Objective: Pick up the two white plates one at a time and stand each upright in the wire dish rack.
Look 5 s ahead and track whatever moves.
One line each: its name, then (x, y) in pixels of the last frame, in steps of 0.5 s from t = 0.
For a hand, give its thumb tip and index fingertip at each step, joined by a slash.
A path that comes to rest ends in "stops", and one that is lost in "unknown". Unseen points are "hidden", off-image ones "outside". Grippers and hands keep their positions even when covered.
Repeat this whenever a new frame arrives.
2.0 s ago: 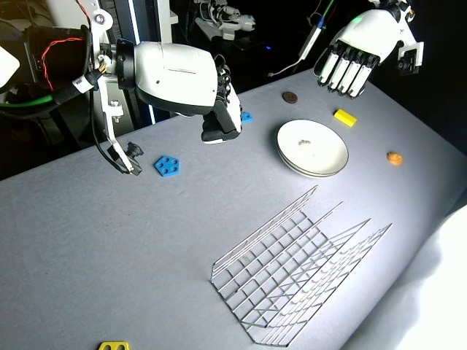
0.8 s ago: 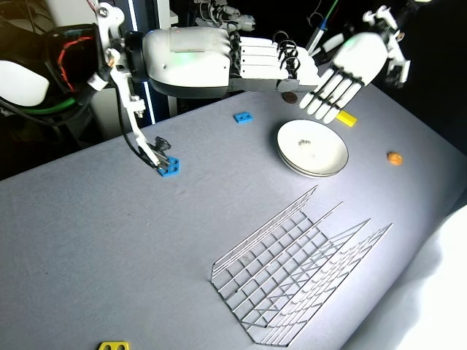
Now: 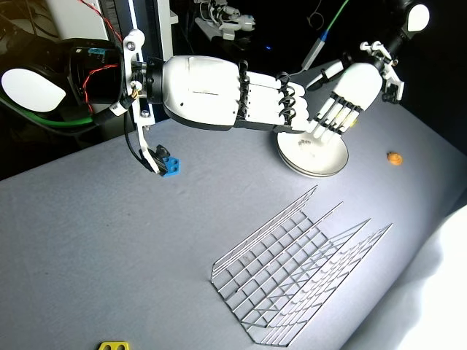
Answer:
white plate: (312, 147) (312, 147) (312, 147) (312, 147) (306, 148) (302, 150) stops
left robot hand: (244, 113) (232, 119) (215, 130) (211, 138) (210, 142) (225, 146) (248, 150) (264, 158) (279, 156) (286, 152) (286, 150)
right robot hand: (307, 89)/(306, 131) (312, 94)/(315, 136) (312, 93)/(313, 136) (309, 95)/(310, 137) (297, 99)/(298, 140) (289, 101)/(290, 142) (288, 101)/(288, 143) (287, 101)/(287, 143) (287, 101)/(287, 143) (287, 101)/(288, 142) (296, 98)/(299, 138)

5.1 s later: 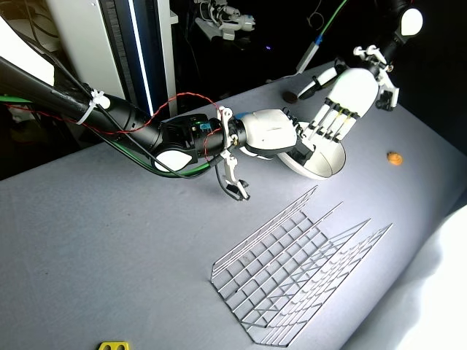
white plate: (301, 150) (297, 147) (293, 139) (292, 122) (290, 130) (290, 133) (296, 143) (300, 171) (299, 204) (293, 229) (296, 240)
left robot hand: (286, 150) (281, 141) (282, 127) (280, 105) (277, 106) (277, 109) (284, 118) (290, 145) (289, 177) (287, 203) (292, 215)
right robot hand: (299, 98)/(303, 136) (320, 88)/(331, 132) (329, 75)/(343, 120) (339, 72)/(356, 117) (341, 74)/(360, 119) (342, 73)/(363, 118) (342, 73)/(363, 118) (341, 74)/(363, 118) (341, 76)/(361, 121) (337, 75)/(353, 120) (333, 75)/(349, 120)

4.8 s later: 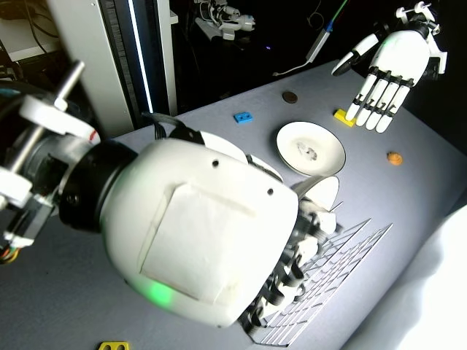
white plate: (291, 238) (303, 244) (303, 254) (303, 260) (302, 260) (301, 263) stops
left robot hand: (286, 212) (301, 218) (302, 228) (304, 232) (306, 232) (302, 236) (301, 238) (300, 235) (301, 227) (305, 219) (320, 217)
right robot hand: (333, 74)/(348, 120) (333, 75)/(350, 120) (333, 76)/(349, 121) (333, 76)/(349, 121) (334, 76)/(349, 122) (333, 77)/(348, 122) (322, 81)/(332, 126) (311, 87)/(317, 132) (310, 94)/(317, 138) (312, 100)/(320, 144) (312, 101)/(321, 144)

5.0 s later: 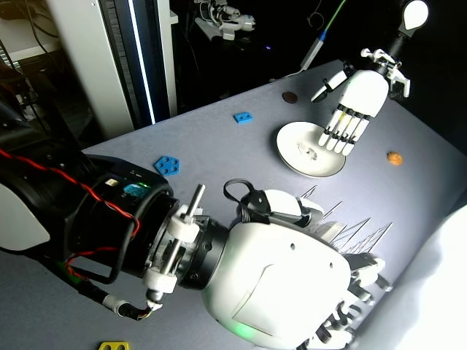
white plate: (312, 150) hidden (323, 147) (323, 147) (323, 147) (323, 147) (323, 147) (323, 147) (323, 148) (314, 151) (298, 149)
left robot hand: (321, 217) (320, 166) (303, 144) (281, 140) (277, 139) (284, 151) (290, 155) (295, 156) (303, 153) (294, 152) (280, 147)

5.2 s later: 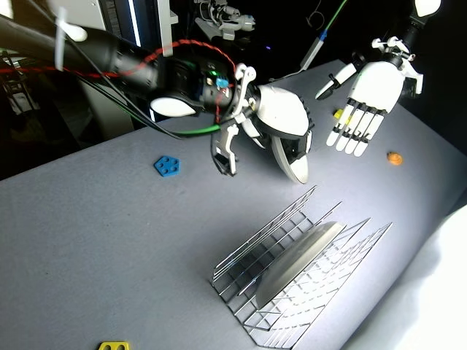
white plate: (290, 148) (274, 136) (275, 140) (286, 149) (294, 159) (299, 170) (302, 183) (302, 198) (299, 208) (295, 215) (291, 222)
left robot hand: (274, 144) (260, 126) (263, 124) (274, 132) (282, 140) (287, 150) (291, 162) (290, 178) (289, 189) (285, 197) (282, 203)

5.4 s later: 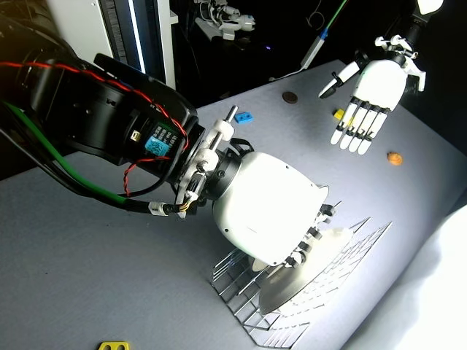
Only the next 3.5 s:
left robot hand: (279, 208) (285, 208) (287, 207) (285, 204) (284, 198) (282, 187) (270, 176) (252, 168)
right robot hand: (320, 96)/(333, 143) (320, 96)/(333, 143) (320, 96)/(333, 143) (320, 96)/(333, 143) (320, 96)/(333, 143) (319, 95)/(331, 142) (316, 93)/(327, 140) (314, 90)/(324, 137)

